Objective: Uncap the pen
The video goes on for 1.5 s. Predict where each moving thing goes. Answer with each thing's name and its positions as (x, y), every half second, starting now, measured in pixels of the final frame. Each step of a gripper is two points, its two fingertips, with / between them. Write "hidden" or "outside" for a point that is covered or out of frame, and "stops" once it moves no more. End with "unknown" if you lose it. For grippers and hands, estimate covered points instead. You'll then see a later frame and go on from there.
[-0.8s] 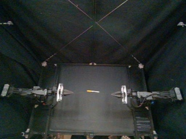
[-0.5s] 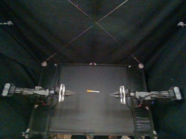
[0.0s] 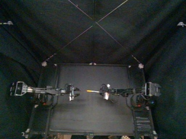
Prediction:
white pen with orange cap: (93, 91) (93, 91) (91, 93) (90, 95)
left gripper: (81, 90)/(80, 95) (81, 88)/(82, 96) (83, 89)/(84, 96) (86, 91)/(86, 96)
right gripper: (100, 90)/(99, 93) (97, 90)/(97, 93) (94, 93)/(94, 95) (93, 94)/(93, 96)

